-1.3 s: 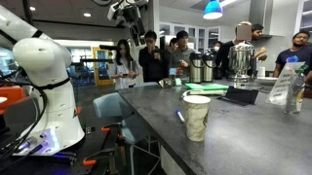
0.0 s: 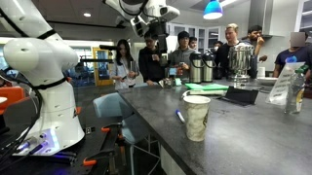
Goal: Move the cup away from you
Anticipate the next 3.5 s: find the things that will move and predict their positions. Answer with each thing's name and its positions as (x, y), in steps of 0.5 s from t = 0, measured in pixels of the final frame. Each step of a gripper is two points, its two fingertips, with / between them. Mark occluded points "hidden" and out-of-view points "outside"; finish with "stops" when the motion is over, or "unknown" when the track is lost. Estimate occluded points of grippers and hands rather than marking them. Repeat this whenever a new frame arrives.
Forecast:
patterned paper cup: (196, 118) (196, 118) (196, 118) (194, 118) (196, 113) (205, 101) (208, 102) (210, 103)
gripper: (166, 64)/(164, 66) (180, 87)/(177, 84) (190, 100)/(185, 95) (190, 106)/(188, 103) (193, 104)/(192, 103) (203, 86)/(202, 86) (203, 88)/(202, 88) (206, 94)/(205, 94)

